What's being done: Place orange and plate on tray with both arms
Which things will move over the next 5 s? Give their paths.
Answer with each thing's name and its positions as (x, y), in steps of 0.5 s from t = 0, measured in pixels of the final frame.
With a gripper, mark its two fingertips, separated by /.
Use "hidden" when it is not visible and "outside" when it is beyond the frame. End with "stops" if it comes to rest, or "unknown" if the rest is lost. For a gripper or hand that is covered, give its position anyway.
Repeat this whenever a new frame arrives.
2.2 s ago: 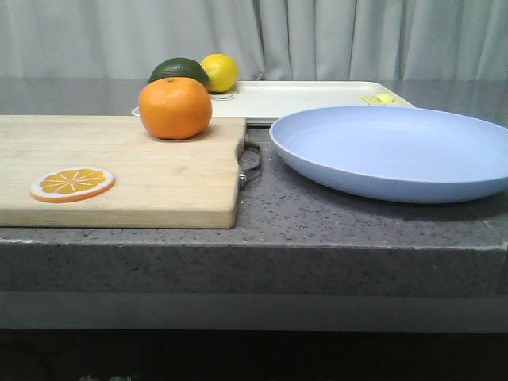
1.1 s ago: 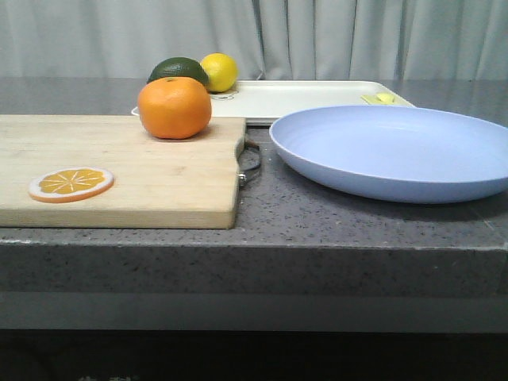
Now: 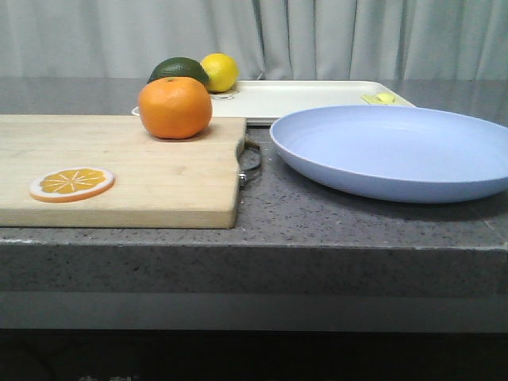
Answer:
whole orange: (175, 108) (175, 108) (175, 108) (175, 108) (175, 108) (199, 97) (319, 63) (378, 123) (381, 126) stops
robot's left gripper: outside outside outside (148, 52)/(201, 58) (163, 103)/(214, 111) (183, 102)/(226, 110) (320, 53)/(374, 59) (369, 117)/(424, 131) (365, 97)/(431, 108) outside outside

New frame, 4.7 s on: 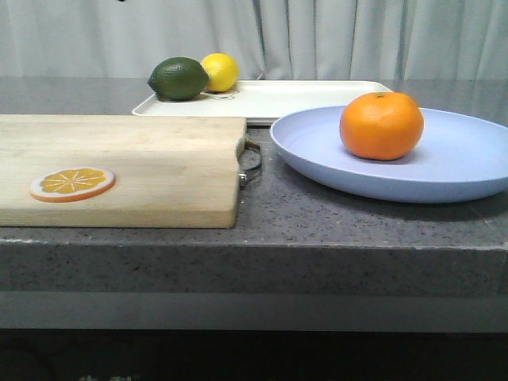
whole orange: (381, 126) (381, 126) (381, 126) (381, 126) (381, 126) (381, 126) (379, 123) (361, 84) (315, 26) (303, 55) (293, 80)
light blue plate: (397, 153) (397, 153) (397, 153) (397, 153) (397, 153) (396, 153) (392, 151) (376, 109) (326, 48) (312, 72) (300, 93)
robot's right gripper: outside outside outside outside outside outside outside outside (421, 44)/(425, 47) (375, 70)/(378, 72) (381, 94)/(384, 96)

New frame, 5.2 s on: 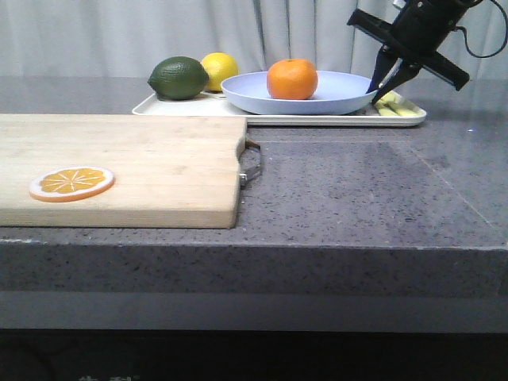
robot's right gripper: (381, 94)/(384, 96) (370, 80)/(395, 96) (396, 6)/(427, 21) outside outside outside outside outside stops

